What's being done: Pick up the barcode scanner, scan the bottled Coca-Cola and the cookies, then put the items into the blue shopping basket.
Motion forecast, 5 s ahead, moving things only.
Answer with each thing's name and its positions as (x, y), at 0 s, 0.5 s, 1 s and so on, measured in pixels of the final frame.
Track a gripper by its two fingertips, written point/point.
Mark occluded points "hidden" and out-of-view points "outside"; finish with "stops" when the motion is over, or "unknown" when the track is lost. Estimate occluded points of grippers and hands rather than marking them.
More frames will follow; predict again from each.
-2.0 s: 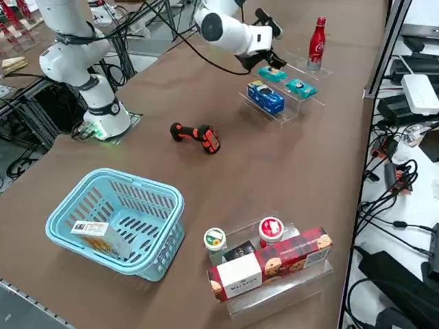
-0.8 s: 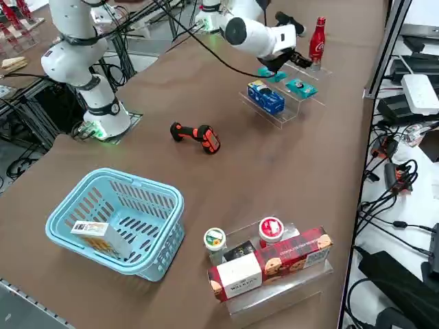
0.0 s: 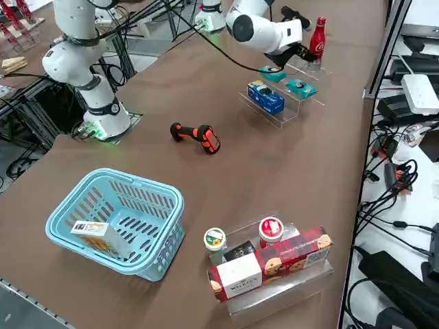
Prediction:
red Coca-Cola bottle: (317, 46) (317, 46) (317, 46) (317, 46) (317, 44) (317, 37) (316, 31) (282, 40) (234, 60) (177, 96) (147, 130)
gripper: (316, 57)/(300, 45) (320, 55)/(304, 44) (323, 53)/(306, 42) (326, 52)/(309, 42) (326, 49)/(313, 42) (328, 47)/(315, 40) (328, 35)/(314, 27) (298, 44)/(282, 34) (242, 66)/(229, 51) (181, 108)/(174, 88) (125, 145)/(127, 122)

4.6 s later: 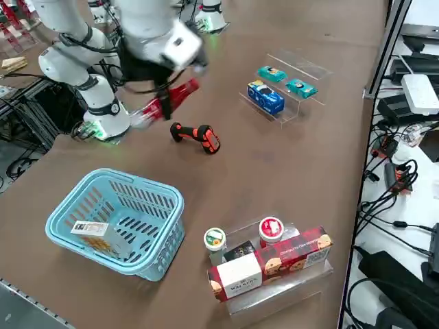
red Coca-Cola bottle: (163, 105) (141, 138) (119, 172) (97, 205) (100, 209) (106, 214) (115, 219) (123, 225) (128, 228) stops
gripper: (166, 118)/(161, 97) (114, 157)/(118, 133) (87, 194)/(98, 170) (96, 211)/(109, 188) (104, 216)/(115, 193) (103, 217)/(117, 191) (104, 217)/(119, 186) (118, 193)/(132, 161) (143, 106)/(151, 80) (169, 37)/(179, 18) (178, 9)/outside

